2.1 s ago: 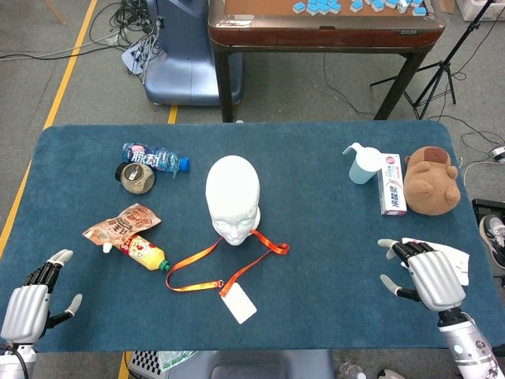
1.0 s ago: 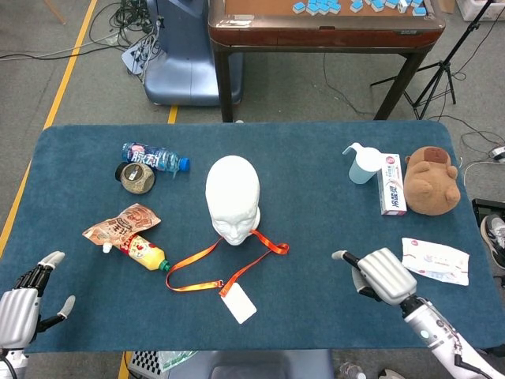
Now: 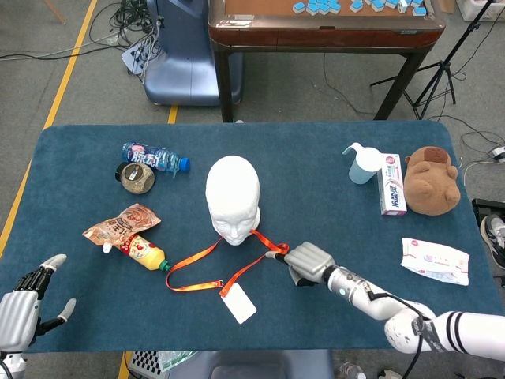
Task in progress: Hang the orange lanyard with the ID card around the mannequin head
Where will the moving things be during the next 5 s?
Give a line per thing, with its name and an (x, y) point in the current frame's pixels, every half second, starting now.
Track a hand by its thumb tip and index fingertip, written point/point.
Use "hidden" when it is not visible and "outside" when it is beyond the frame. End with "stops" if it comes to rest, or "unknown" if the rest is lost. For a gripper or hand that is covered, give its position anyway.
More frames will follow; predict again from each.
orange lanyard with white ID card: (230, 279) (230, 279) (234, 282) (243, 285) stops
left robot hand: (74, 300)/(65, 257) (73, 300)/(65, 257) (73, 300)/(65, 257) (81, 296)/(77, 256) (102, 285)/(104, 254) (140, 271)/(142, 247) (170, 267)/(181, 248) (185, 266)/(194, 251) (191, 268)/(197, 255) (193, 266)/(197, 257) (195, 263)/(196, 259)
right robot hand: (290, 269)/(267, 254) (280, 265)/(260, 252) (296, 273)/(276, 260) (324, 292)/(304, 264) (325, 295)/(306, 244) (335, 283)/(324, 228) (342, 286)/(330, 230) (345, 288)/(333, 233) (350, 289)/(340, 235) (352, 290)/(343, 235) (354, 291)/(345, 236)

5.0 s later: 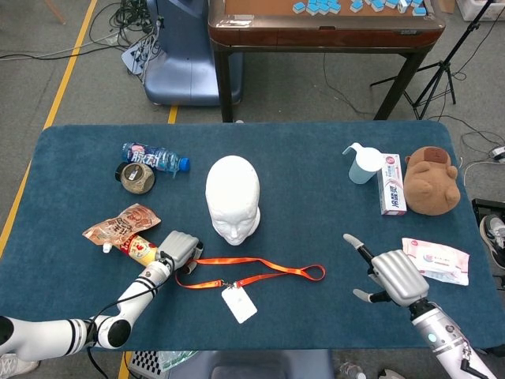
orange lanyard with white ID card: (243, 285) (243, 285) (244, 285) (244, 285) (244, 285) (244, 285) (244, 285) (244, 285) (244, 285) (244, 283) (246, 272)
left robot hand: (195, 263)/(196, 259) (197, 264)/(199, 260) (200, 267)/(202, 263) (200, 267)/(201, 263) (199, 268)/(201, 264) (200, 269)/(201, 265) (200, 270)/(201, 266) (200, 270)/(201, 266) (200, 270)/(201, 266) (197, 265)/(198, 261) (196, 248)/(197, 243)
right robot hand: (354, 291)/(345, 236) (346, 289)/(337, 241) (330, 286)/(322, 249) (305, 272)/(302, 249) (288, 272)/(286, 253) (278, 270)/(278, 253) (275, 270)/(276, 256) (275, 268)/(278, 259) (276, 265)/(279, 261) (280, 260)/(284, 256) (300, 235)/(304, 230)

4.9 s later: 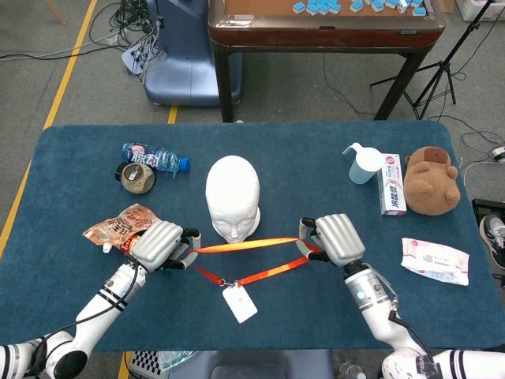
orange lanyard with white ID card: (246, 276) (241, 250) (232, 229) (223, 216) (220, 207) (221, 203) (226, 220) (226, 225) stops
left robot hand: (196, 253)/(196, 248) (194, 229)/(195, 224) (184, 210)/(184, 205) (174, 196)/(174, 192) (171, 185)/(171, 181) (172, 178)/(173, 173) (171, 183)/(163, 142) (153, 198)/(145, 148) (131, 232)/(129, 186) (137, 256)/(147, 232) (161, 259)/(177, 236)
right robot hand: (298, 242)/(302, 238) (300, 210)/(304, 206) (285, 190)/(290, 186) (269, 175)/(274, 172) (265, 167)/(268, 163) (265, 162)/(267, 156) (261, 171)/(270, 125) (279, 182)/(290, 126) (334, 208)/(344, 158) (380, 238)/(385, 201) (393, 250)/(399, 212)

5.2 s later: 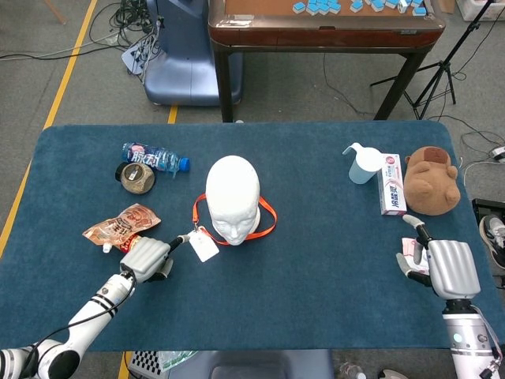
orange lanyard with white ID card: (226, 225) (226, 225) (227, 226) (235, 233) (239, 238) (240, 240) (239, 240) (238, 240) (237, 242) (237, 242) (244, 241)
left robot hand: (171, 261)/(189, 238) (176, 254)/(191, 232) (180, 253)/(191, 232) (188, 264)/(202, 241) (203, 279)/(220, 257) (216, 287)/(235, 265) (221, 290)/(240, 268) (209, 289)/(228, 268) (189, 276)/(205, 253) (183, 275)/(197, 252) (205, 284)/(221, 262)
right robot hand: (398, 255)/(405, 217) (404, 258)/(411, 220) (409, 259)/(417, 223) (412, 261)/(421, 224) (413, 262)/(421, 226) (415, 263)/(424, 227) (417, 264)/(428, 228) (416, 264)/(427, 228) (415, 264)/(426, 227) (412, 264)/(423, 227) (418, 266)/(430, 229)

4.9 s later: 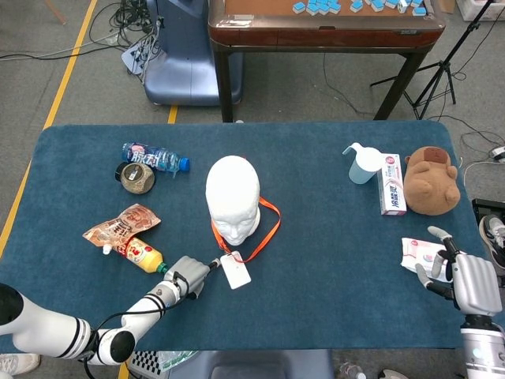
orange lanyard with white ID card: (243, 242) (248, 236) (248, 235) (248, 239) (248, 239) (247, 242) (244, 255) stops
left robot hand: (203, 284)/(219, 262) (214, 284)/(232, 263) (218, 277)/(237, 253) (220, 274)/(237, 251) (224, 272)/(239, 249) (224, 276)/(239, 253) (227, 292)/(246, 267) (223, 295)/(244, 271) (202, 300)/(219, 279) (200, 307)/(216, 287) (205, 310)/(222, 291)
right robot hand: (417, 265)/(429, 229) (421, 267)/(433, 231) (425, 269)/(437, 233) (425, 270)/(438, 234) (428, 272)/(441, 236) (430, 273)/(443, 237) (430, 273)/(443, 237) (429, 273)/(442, 237) (423, 271)/(435, 236) stops

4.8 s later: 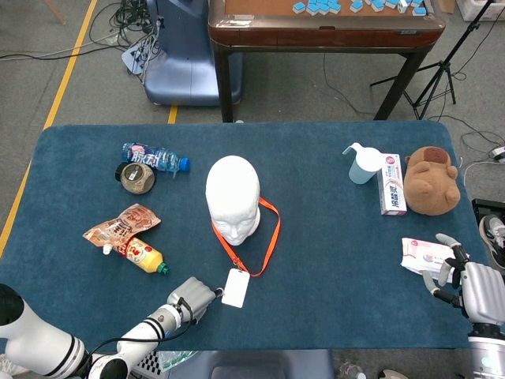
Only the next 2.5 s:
left robot hand: (205, 310)/(222, 291) (205, 310)/(223, 290) (166, 289)/(184, 265) (105, 271)/(107, 247) (75, 278)/(73, 248) (76, 287)/(73, 257)
right robot hand: (425, 272)/(437, 236) (427, 272)/(440, 236) (427, 272)/(440, 235) (411, 276)/(424, 237) (397, 285)/(406, 239) (384, 289)/(385, 242)

